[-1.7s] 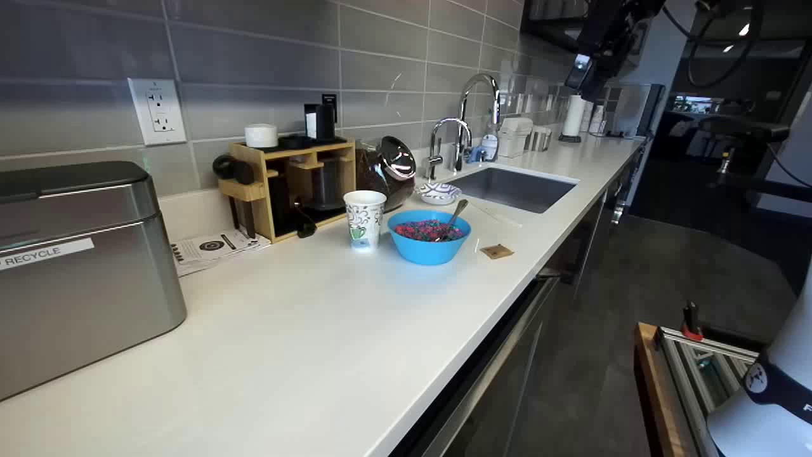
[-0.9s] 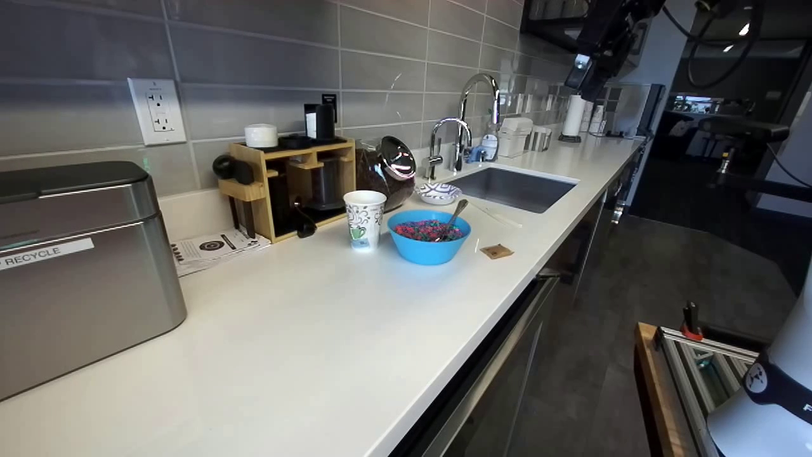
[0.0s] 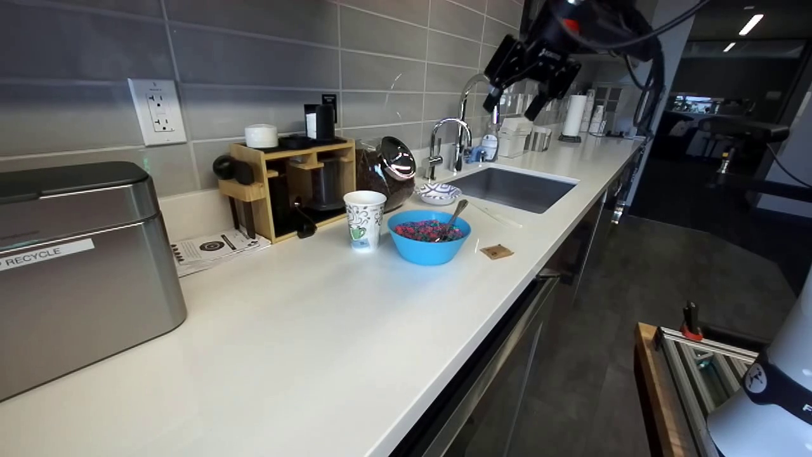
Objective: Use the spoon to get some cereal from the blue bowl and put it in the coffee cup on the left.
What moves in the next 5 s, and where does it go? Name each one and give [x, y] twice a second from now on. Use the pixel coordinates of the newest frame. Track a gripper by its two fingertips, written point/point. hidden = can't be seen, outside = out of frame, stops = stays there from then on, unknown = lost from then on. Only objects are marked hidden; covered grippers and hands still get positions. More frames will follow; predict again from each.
gripper: [527, 118]/[489, 111] [511, 165]/[468, 161] [509, 175]/[466, 171] [518, 202]/[474, 196] [502, 205]/[460, 194] [496, 202]/[456, 193] [492, 204]/[452, 193] [482, 203]/[444, 189] [485, 215]/[446, 202] [478, 218]/[441, 205] [477, 219]/[439, 205]

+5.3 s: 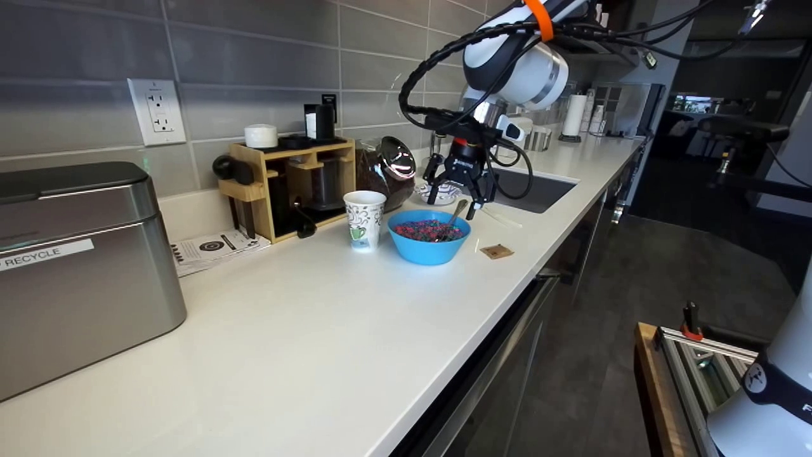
metal spoon: [449, 223] [449, 223] [449, 223] [448, 223] [446, 223] [444, 223] [441, 222] [441, 222] [440, 220] [436, 211] [438, 206]
gripper: [469, 220]/[433, 205] [461, 223]/[430, 210] [451, 227]/[435, 220] [454, 228]/[436, 222] [452, 232]/[439, 228] [449, 232]/[442, 229] [446, 230]/[444, 229] [446, 230]/[444, 229] [447, 225]/[445, 224] [439, 209]/[437, 208] [447, 206]/[446, 205]

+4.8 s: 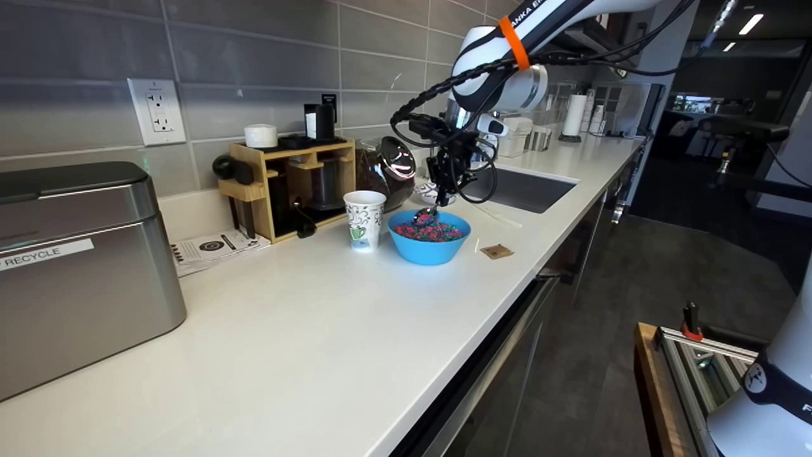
metal spoon: [436, 207] [442, 206] [447, 204] [443, 209] [440, 215] [439, 219] [440, 222] [441, 223] [441, 221] [441, 216] [440, 205]
spoonful of colorful cereal: [428, 232] [428, 232] [428, 232] [428, 232] [428, 232] [428, 232] [428, 232] [428, 233] [428, 231] [428, 226] [425, 215]
gripper: [443, 205]/[441, 204] [450, 204]/[448, 202] [453, 201]/[451, 200] [449, 204]/[447, 202] [446, 209]/[444, 208] [445, 219]/[443, 218] [444, 225]/[442, 224] [446, 226]/[444, 225] [445, 224]/[444, 223] [446, 216]/[444, 215] [447, 207]/[446, 207]

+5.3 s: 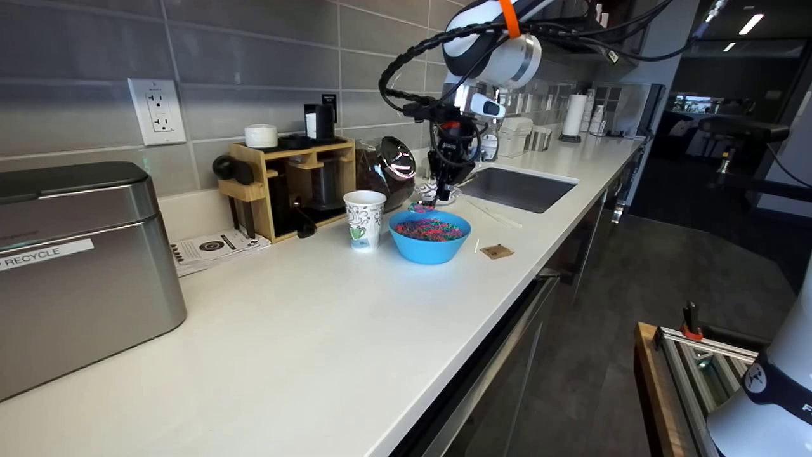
metal spoon: [438, 198] [422, 181] [402, 171] [394, 174] [386, 177] [382, 178] stops
spoonful of colorful cereal: [422, 207] [407, 190] [387, 180] [379, 183] [371, 186] [367, 187] [365, 188] [363, 189] [362, 194] hidden hidden
gripper: [444, 200]/[442, 199] [431, 182]/[430, 181] [411, 173]/[410, 172] [393, 177]/[392, 177] [394, 180]/[393, 179] [392, 179]/[391, 178] [387, 181]/[386, 180] [388, 175]/[386, 174] [389, 173]/[388, 171] stops

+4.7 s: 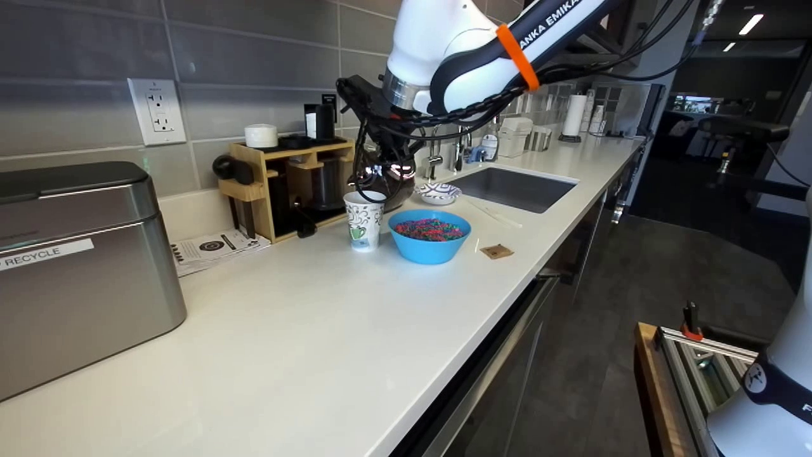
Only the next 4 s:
metal spoon: [378, 173] [382, 172] [398, 165] [431, 173] [448, 195] [441, 213] [439, 219] [445, 220] [448, 221]
gripper: [385, 169]/[384, 167] [388, 169]/[387, 167] [405, 158]/[403, 156] [449, 165]/[447, 163] [459, 188]/[457, 187] [448, 209]/[446, 208] [435, 219]/[434, 218] [437, 222]/[435, 220] [441, 223]/[427, 211]

